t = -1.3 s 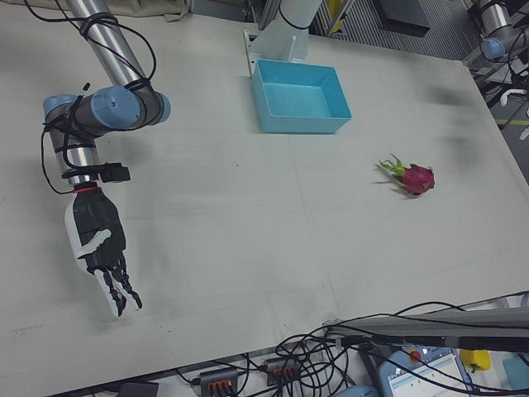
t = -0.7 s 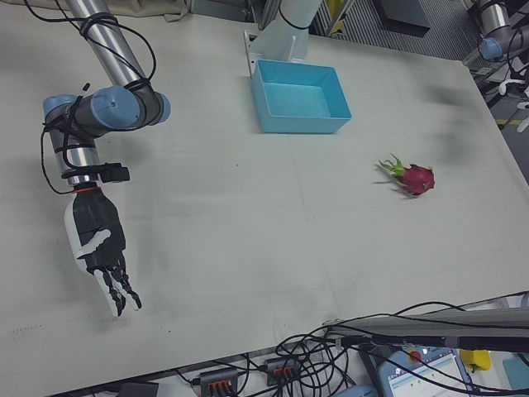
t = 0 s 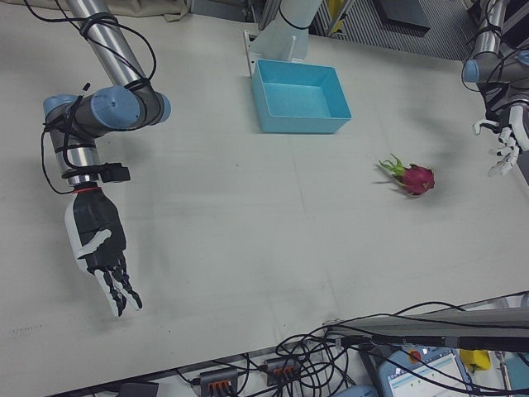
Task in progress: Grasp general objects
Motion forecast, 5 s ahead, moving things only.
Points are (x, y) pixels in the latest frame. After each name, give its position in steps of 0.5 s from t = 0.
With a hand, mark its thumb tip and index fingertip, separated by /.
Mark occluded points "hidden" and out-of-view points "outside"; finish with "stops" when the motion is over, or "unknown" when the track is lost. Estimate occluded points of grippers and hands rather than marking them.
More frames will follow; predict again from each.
pink dragon fruit: (412, 178) (412, 178) (412, 178) (412, 178) (407, 176) (402, 174) (400, 166) (411, 143) (422, 119) (401, 97) (364, 75)
right robot hand: (477, 133)/(490, 152) (440, 146)/(452, 163) (425, 150)/(435, 171) (416, 153)/(424, 177) (404, 155)/(403, 179) (391, 158)/(381, 181) (386, 153)/(369, 174) (402, 129)/(388, 145) (419, 105)/(407, 115) (399, 82)/(387, 91) (363, 59)/(350, 70)

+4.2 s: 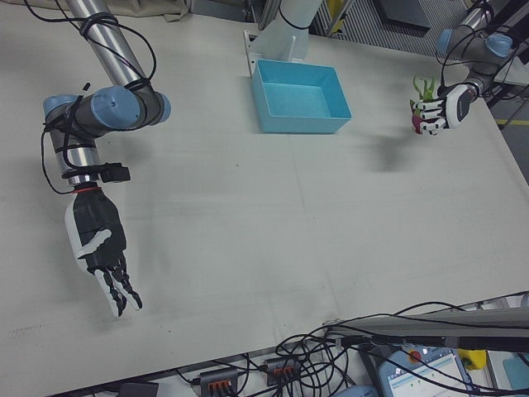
pink dragon fruit: (426, 112) (389, 90) (352, 69) (328, 59) (321, 67) (315, 74) (307, 81) (299, 88) stops
right robot hand: (424, 98)/(412, 106) (388, 75)/(375, 85) (351, 52)/(338, 63) (329, 40)/(314, 51) (327, 42)/(307, 51) (336, 51)/(315, 57) (382, 78)/(366, 84) (428, 106)/(417, 111) outside outside outside

